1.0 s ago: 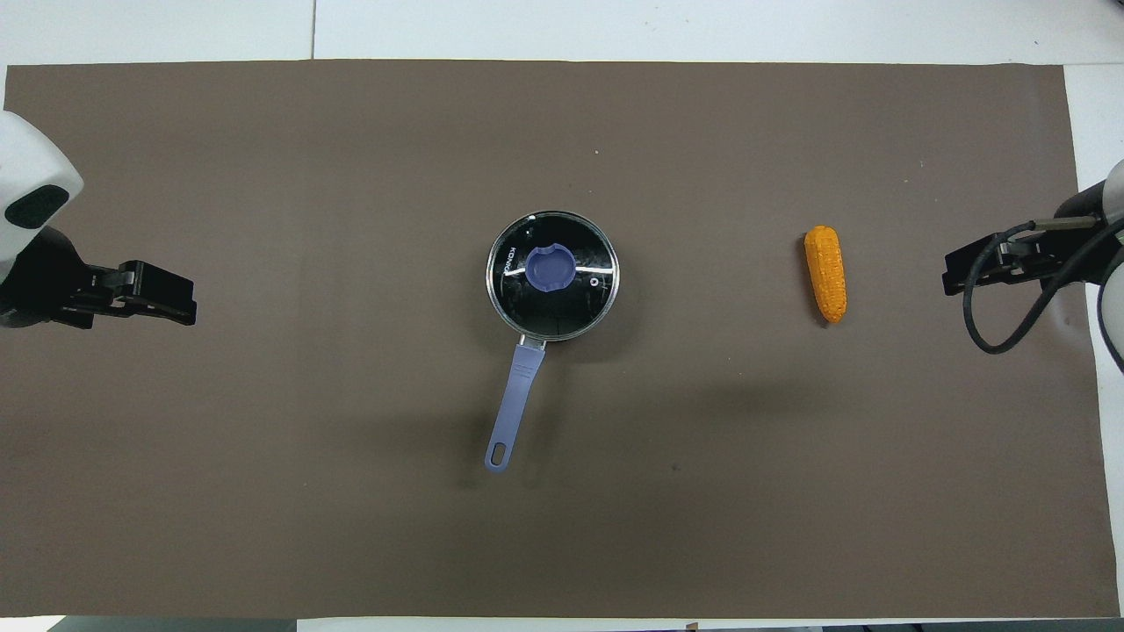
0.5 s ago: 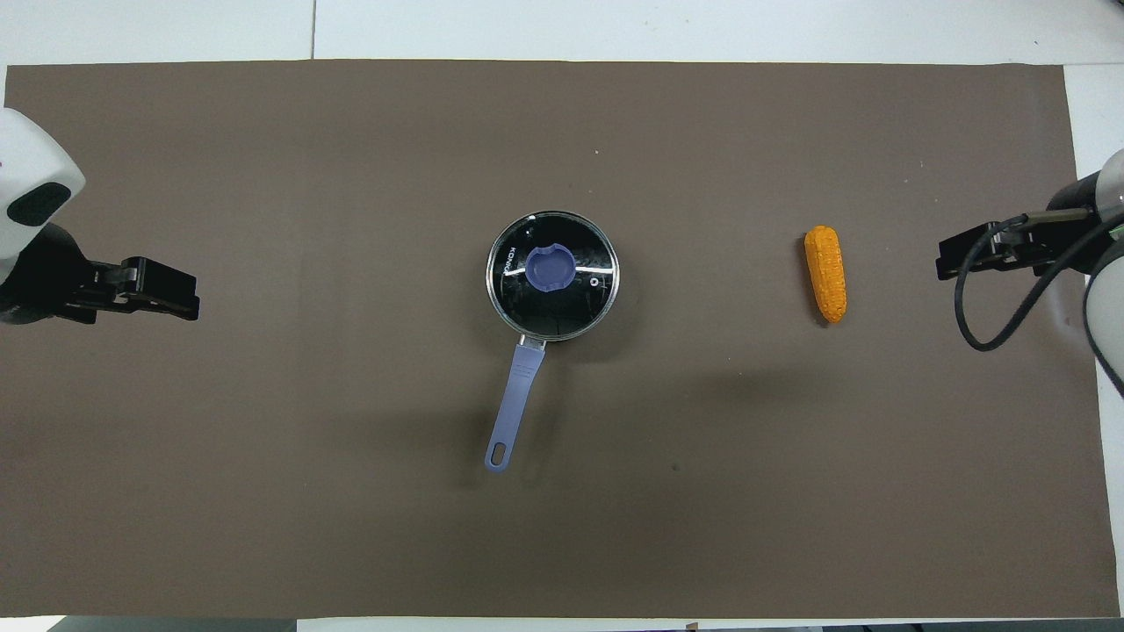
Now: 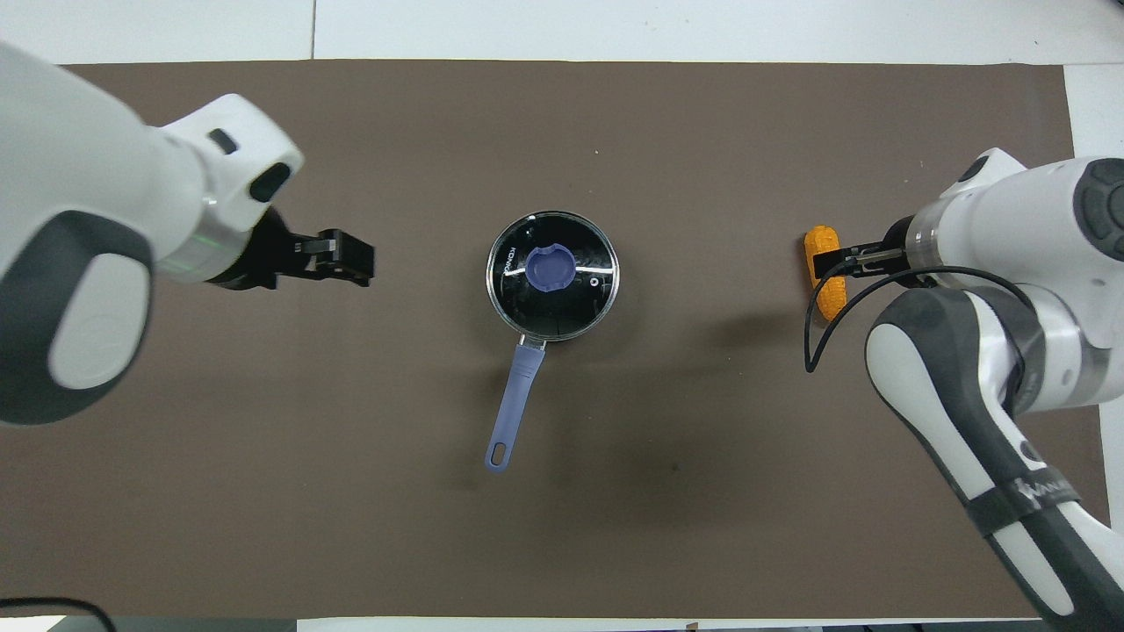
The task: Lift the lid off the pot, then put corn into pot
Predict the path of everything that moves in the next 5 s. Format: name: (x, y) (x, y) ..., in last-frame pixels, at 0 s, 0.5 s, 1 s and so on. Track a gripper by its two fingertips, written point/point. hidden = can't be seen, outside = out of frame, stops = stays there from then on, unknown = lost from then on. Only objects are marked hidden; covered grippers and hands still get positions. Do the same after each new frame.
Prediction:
glass lid with blue knob: (553, 276) (553, 276) (553, 276) (553, 276) (553, 276) (553, 276) (553, 276) (552, 274) (549, 271) (465, 261) (270, 243)
orange corn cob: (825, 274) (825, 274) (825, 274) (823, 259) (820, 245) (816, 244) (815, 244) (815, 244) (814, 245) (756, 249) (623, 257)
robot's left gripper: (360, 272)/(274, 275) (551, 238)/(478, 247) (570, 243)/(498, 249) (579, 246)/(508, 251) (582, 254)/(512, 258) (581, 258)/(511, 262) (583, 260)/(514, 264) (577, 263)/(526, 266) (575, 263)/(527, 266) (533, 238)/(480, 246) (273, 204)/(218, 209)
robot's right gripper: (893, 259)/(823, 267) (865, 282)/(804, 287) (849, 285)/(801, 289) (829, 274)/(805, 277) (836, 254)/(810, 257) (828, 255)/(802, 259) (828, 255)/(802, 259) (828, 256)/(802, 260) (828, 256)/(802, 260) (818, 253)/(792, 258) (673, 246)/(643, 248)

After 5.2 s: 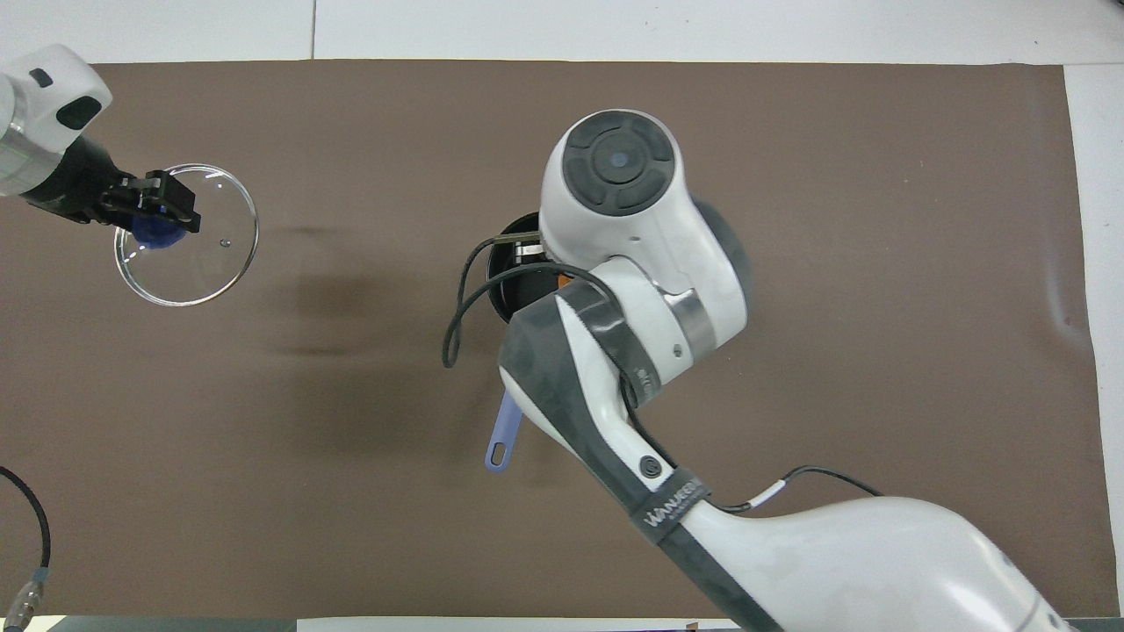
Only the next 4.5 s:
glass lid with blue knob: (186, 235) (202, 276) (218, 293) stops
orange corn cob: (565, 260) hidden (564, 286) stops
robot's left gripper: (189, 222)/(138, 224) (206, 268)/(161, 268) (222, 285)/(179, 285) (225, 272)/(170, 269) (196, 237)/(125, 230) (170, 247)/(84, 251) (162, 303)/(74, 307) (149, 288)/(55, 290) (159, 296)/(66, 298) (164, 301)/(72, 302)
robot's right gripper: (588, 264)/(559, 265) (565, 281)/(539, 282) (588, 271)/(535, 270) (797, 208)/(717, 206) (949, 261)/(851, 260) (1021, 304)/(927, 302) (1033, 291)/(940, 290) (1041, 284)/(948, 282) (1048, 286)/(955, 283) (1058, 286)/(964, 281)

